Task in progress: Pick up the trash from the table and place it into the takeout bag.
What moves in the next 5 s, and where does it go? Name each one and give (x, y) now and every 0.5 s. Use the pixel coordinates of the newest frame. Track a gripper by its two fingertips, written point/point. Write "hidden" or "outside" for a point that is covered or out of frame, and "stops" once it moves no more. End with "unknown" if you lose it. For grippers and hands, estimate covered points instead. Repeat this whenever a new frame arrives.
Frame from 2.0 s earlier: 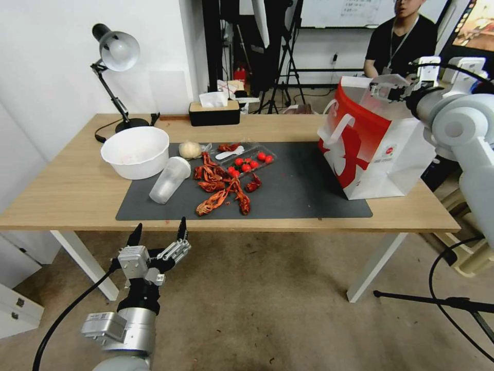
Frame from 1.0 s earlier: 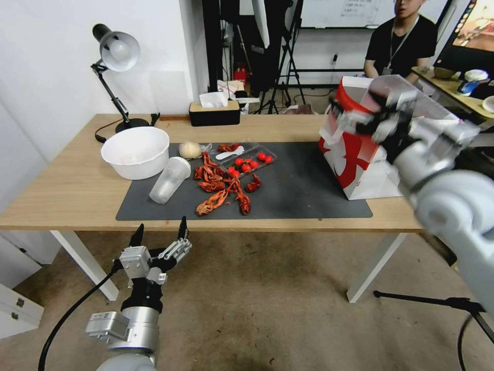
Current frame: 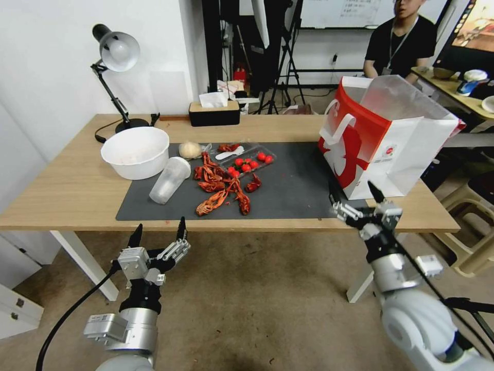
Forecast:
translucent plastic cup: (170, 180) (170, 180) (170, 180) (170, 180) (170, 180) (170, 180) (170, 180) (169, 179) (170, 168) (200, 141) (249, 108)
robot's left gripper: (144, 225)/(184, 219) (145, 226)/(184, 220) (135, 212)/(173, 210) (138, 183)/(172, 184) (146, 176)/(175, 179) (151, 180)/(179, 183) (157, 183)/(184, 185) (160, 182)/(178, 184) (163, 183)/(174, 184) (180, 147)/(191, 151) (229, 121)/(239, 128)
robot's right gripper: (367, 183)/(330, 185) (360, 221)/(325, 222) (358, 227)/(323, 229) (356, 226)/(320, 229) (355, 226)/(319, 230) (356, 227)/(320, 230) (356, 226)/(320, 230) (357, 225)/(321, 228) (356, 223)/(320, 226) (357, 220)/(321, 223) (359, 228)/(323, 231)

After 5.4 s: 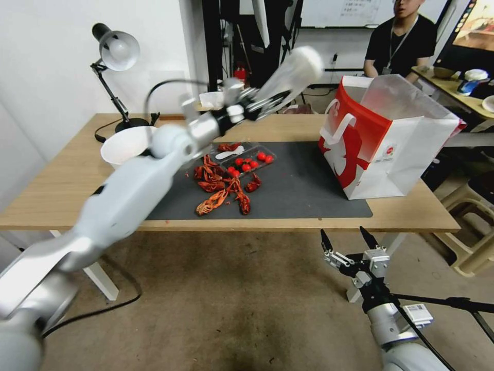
translucent plastic cup: (287, 82) (350, 77) (386, 75) (403, 73) hidden hidden hidden hidden hidden hidden hidden
robot's left gripper: (288, 81)/(299, 88) (332, 81)/(343, 88) (379, 81)/(391, 90) (386, 79)/(399, 91) (369, 72)/(395, 94) (351, 69)/(381, 87) (276, 86)/(308, 95) (231, 103)/(264, 108) (175, 140)/(208, 139) (152, 160)/(185, 158) (152, 186)/(185, 184)

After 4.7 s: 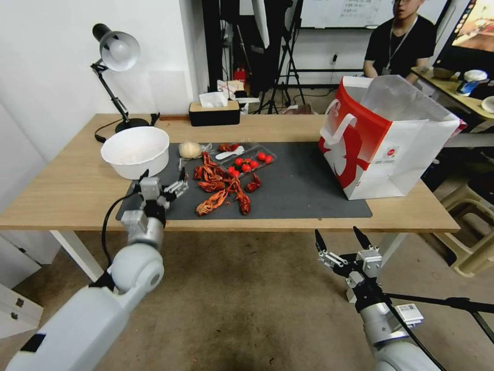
robot's left gripper: (150, 172)/(184, 170) (151, 192)/(185, 190) (147, 202)/(180, 201) (149, 205)/(182, 203) (162, 166)/(194, 166) (177, 139)/(207, 144) (188, 122)/(215, 130) (186, 127)/(211, 137) (186, 134)/(209, 146) (183, 138)/(206, 150) (181, 141)/(203, 152)

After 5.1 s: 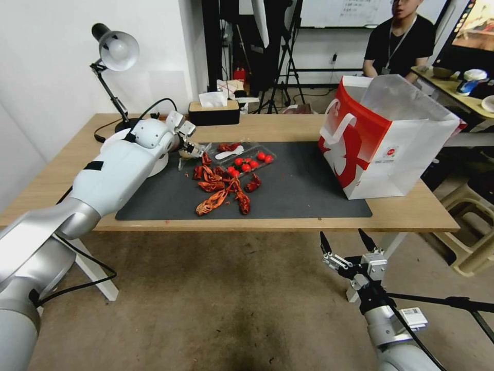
pale steamed bun: (190, 150) (188, 148) (187, 146) (194, 136) (215, 115) (276, 71) (373, 43) (406, 60) (402, 85) hidden hidden
clear plastic wrapper: (193, 154) (192, 152) (191, 150) (198, 140) (219, 118) (282, 71) (378, 46) (413, 60) (410, 80) hidden hidden
white plastic bowl: (136, 152) (136, 149) (137, 145) stops
red crayfish shell: (206, 160) (201, 160) (197, 161) (195, 161) (197, 163) (197, 164) hidden hidden hidden hidden hidden
robot's left gripper: (181, 141)/(203, 152) (185, 145)/(198, 152) (189, 146)/(191, 146) (188, 141)/(189, 141) (211, 118)/(212, 118) (267, 68)/(268, 68) (379, 39)/(381, 40) (422, 55)/(423, 56) (390, 81)/(401, 86) (379, 79)/(409, 94) (377, 75)/(412, 92)

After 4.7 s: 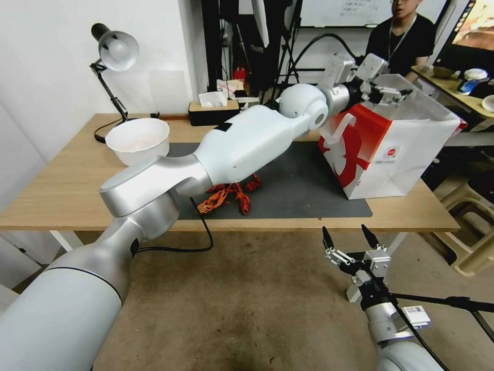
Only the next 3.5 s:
robot's left gripper: (376, 79)/(410, 95) (381, 64)/(420, 80) (264, 66)/(300, 77) (200, 127)/(235, 134) (163, 162)/(199, 164) (155, 185)/(191, 185) (146, 223)/(183, 221) (141, 231)/(178, 226)
robot's right gripper: (362, 226)/(325, 228) (359, 225)/(322, 228) (361, 226)/(324, 229) (361, 226)/(324, 229) (359, 225)/(322, 228) (358, 224)/(321, 227) (352, 220)/(316, 224) (348, 222)/(312, 226)

